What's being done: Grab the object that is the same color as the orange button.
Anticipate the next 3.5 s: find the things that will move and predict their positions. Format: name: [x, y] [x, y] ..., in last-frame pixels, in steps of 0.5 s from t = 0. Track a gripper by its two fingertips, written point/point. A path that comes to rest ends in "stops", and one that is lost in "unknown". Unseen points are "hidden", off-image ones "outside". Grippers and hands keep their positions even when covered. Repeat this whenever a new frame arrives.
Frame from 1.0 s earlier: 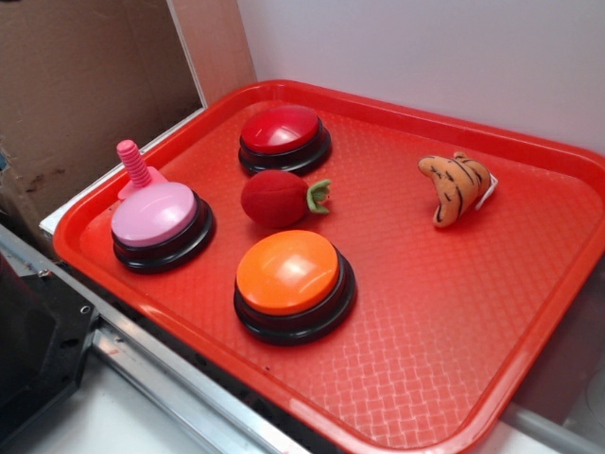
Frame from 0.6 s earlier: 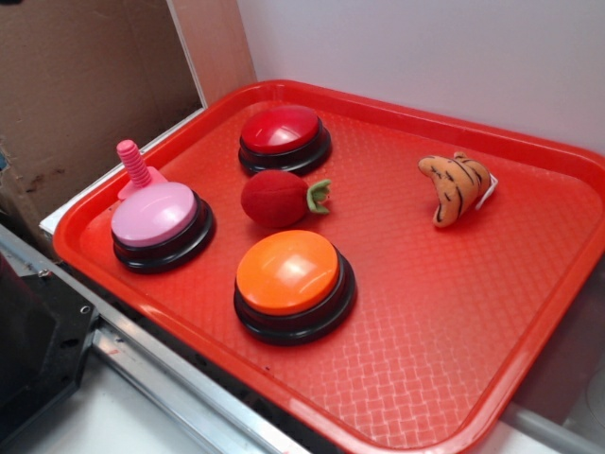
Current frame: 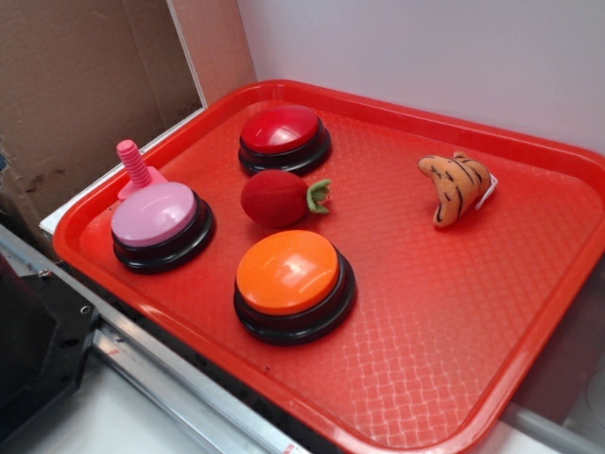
orange striped plush toy: [458, 186] [458, 186] [458, 186] [458, 186] [458, 186] [455, 175] [435, 108] hidden
robot's right gripper: outside outside [438, 2]/[502, 17] [417, 112]/[471, 140] [423, 177]/[469, 213] [436, 206]/[468, 233] [415, 131]/[439, 149] outside

